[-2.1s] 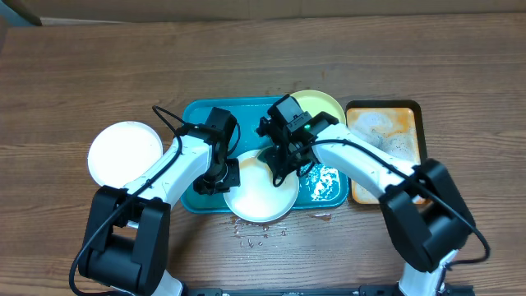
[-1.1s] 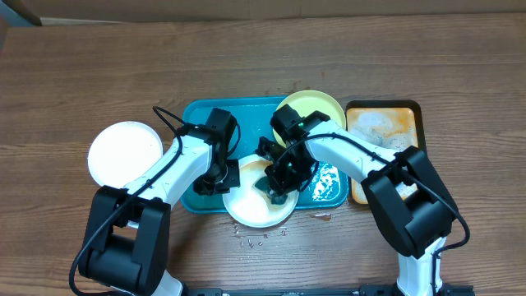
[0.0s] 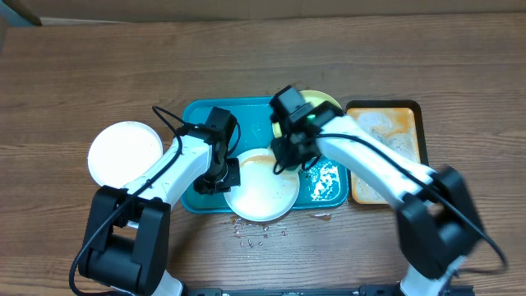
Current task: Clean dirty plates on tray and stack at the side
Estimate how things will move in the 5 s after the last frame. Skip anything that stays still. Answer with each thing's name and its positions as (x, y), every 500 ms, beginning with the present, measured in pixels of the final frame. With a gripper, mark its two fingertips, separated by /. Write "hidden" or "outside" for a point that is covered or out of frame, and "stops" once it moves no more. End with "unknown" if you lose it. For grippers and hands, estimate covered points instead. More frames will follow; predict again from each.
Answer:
white plate: (261, 185) (251, 181) (219, 160) (201, 149) (223, 132) (221, 131) (186, 139) (144, 147) (118, 153) (125, 155) (125, 155)
green and yellow sponge: (284, 153) (341, 131) (373, 141) (369, 157) (368, 154) (368, 154) (368, 154) (368, 154) (369, 155) (370, 159) (373, 162)
robot's left gripper: (224, 190)/(225, 190) (215, 185)/(215, 185) (181, 161)/(181, 161) (168, 144)/(168, 144) (197, 134)/(197, 134) (194, 131)/(194, 132) (176, 135)/(176, 135) (95, 161)/(95, 161) (80, 174)/(91, 166) (133, 158)/(150, 146) (201, 124)/(224, 122)
robot's right gripper: (288, 156)/(288, 156) (353, 129)/(354, 129) (372, 143)/(373, 143) (367, 156)/(368, 157) (367, 157)/(368, 157) (367, 157)/(368, 157) (367, 157)/(368, 157) (367, 158)/(368, 158) (367, 158)/(368, 158) (370, 167)/(371, 167) (372, 162)/(372, 162)

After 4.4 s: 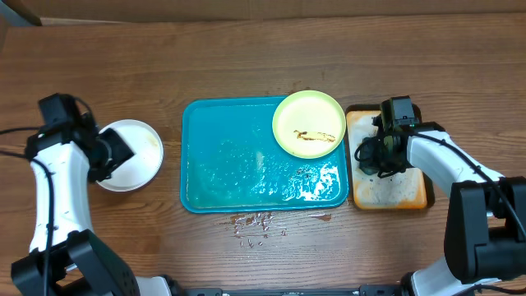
yellow plate: (309, 124) (305, 128) (303, 129) (303, 129) (303, 129) (303, 129) (295, 136) (279, 152) (270, 166) (267, 172) (269, 173)
green and yellow sponge: (370, 159) (372, 162) (370, 159) (370, 161) (375, 160) (379, 163) (379, 161) (377, 159) (372, 162) (372, 155) (375, 141)
black tray of soapy water: (390, 157) (390, 161) (389, 154) (388, 149) stops
robot's left gripper: (116, 164)/(133, 151) (189, 130)/(212, 126) (230, 115)/(253, 117) (245, 124)/(267, 127) (258, 111)/(279, 116) (263, 108)/(282, 112) (267, 123)/(267, 123) (242, 150)/(242, 150) (230, 166)/(230, 166) stops
robot's right gripper: (368, 164)/(369, 164) (372, 159)/(372, 159) (369, 167)/(370, 167) (369, 164)/(369, 164) (378, 160)/(379, 160) (379, 164)/(379, 164) (379, 164)/(379, 164) (378, 155)/(378, 155) (373, 162)/(373, 163) (369, 159)/(370, 159) (370, 143)/(371, 143)

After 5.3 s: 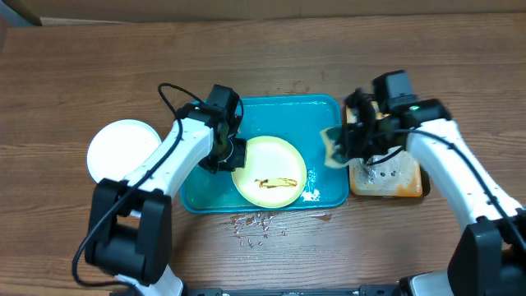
green and yellow sponge: (335, 147) (280, 166) (269, 179) (259, 185) (262, 187) (287, 167) (302, 166) (296, 147) (308, 128) (301, 148) (294, 154)
robot's left gripper: (234, 167)/(234, 167) (239, 173)/(239, 173) stops
robot's right gripper: (334, 150)/(335, 150) (282, 169)/(282, 169) (267, 181)/(267, 181) (258, 185)/(259, 185) (263, 187)/(263, 187) (285, 171)/(286, 171) (304, 169)/(305, 169) (294, 152)/(294, 151) (315, 125)/(315, 125) (294, 158)/(295, 158) (299, 159)/(299, 159)

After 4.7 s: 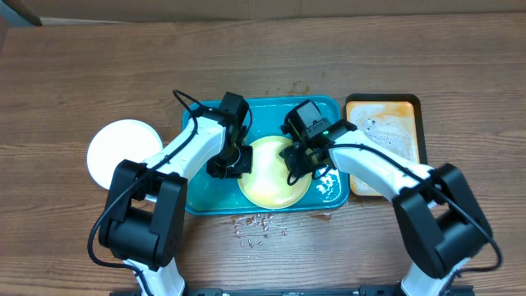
yellow plate: (275, 172) (275, 169) (275, 166) (268, 161) (261, 156) (238, 141) (215, 118) (231, 118) (228, 116) (187, 127) (152, 138)
green and yellow sponge: (294, 160) (294, 150) (293, 145) (328, 143) (363, 142) (381, 146) stops
robot's left gripper: (239, 177)/(239, 177) (239, 177)/(239, 177) (239, 177)/(240, 177) (239, 179)/(239, 179) (231, 168)/(231, 168) (202, 141)/(202, 141) (187, 122)/(187, 122) (204, 118)/(204, 118) (203, 117)/(203, 117) (166, 127)/(166, 127) (95, 152)/(95, 152)
robot's right gripper: (295, 166)/(296, 166) (298, 152)/(298, 152) (296, 142)/(296, 142) (317, 140)/(317, 140) (368, 141)/(369, 141) (386, 146)/(387, 146) (384, 150)/(385, 151) stops

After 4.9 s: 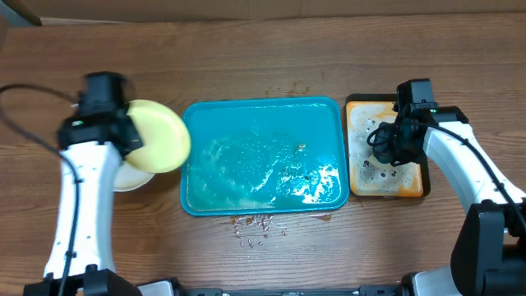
yellow plate: (154, 136) (143, 143) (133, 150) (125, 155) (125, 155) (125, 155) (125, 155) (125, 155) (125, 155) hidden hidden
robot's left gripper: (111, 147)/(111, 147) (90, 169)/(91, 168) (113, 163)/(136, 146) (168, 160)/(197, 150) (176, 161)/(206, 152) (176, 161)/(207, 152) (176, 161)/(207, 152) (176, 161)/(207, 152) (176, 162)/(207, 153) (171, 179)/(209, 169) (162, 187)/(204, 184)
robot's right gripper: (384, 151)/(385, 151) (384, 152)/(385, 152) (382, 148)/(382, 148) (373, 149)/(374, 149) (371, 154)/(371, 154) (373, 144)/(373, 144) (370, 156)/(371, 156) (357, 138)/(394, 143) (370, 116)/(411, 121) (370, 129)/(411, 135) (380, 161)/(423, 166)

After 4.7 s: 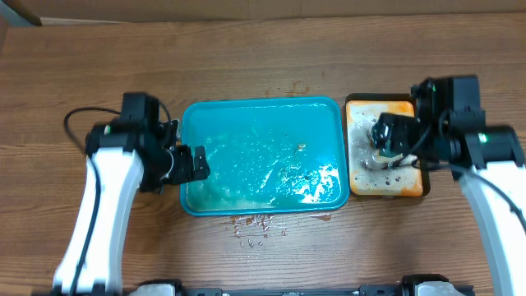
robot's left gripper: (169, 181)/(208, 172) (156, 191)/(200, 191) (155, 189)/(199, 190) (155, 189)/(199, 190) (155, 190)/(199, 191) (155, 190)/(199, 191) (155, 190)/(199, 191) (155, 190)/(199, 191) (152, 188)/(197, 190) (164, 180)/(207, 187) (160, 167)/(204, 173)
robot's right gripper: (374, 132)/(416, 138) (386, 172)/(430, 176) (387, 173)/(431, 178) (392, 172)/(437, 177) (397, 169)/(443, 166) (389, 162)/(433, 157) (381, 168)/(425, 164) stops

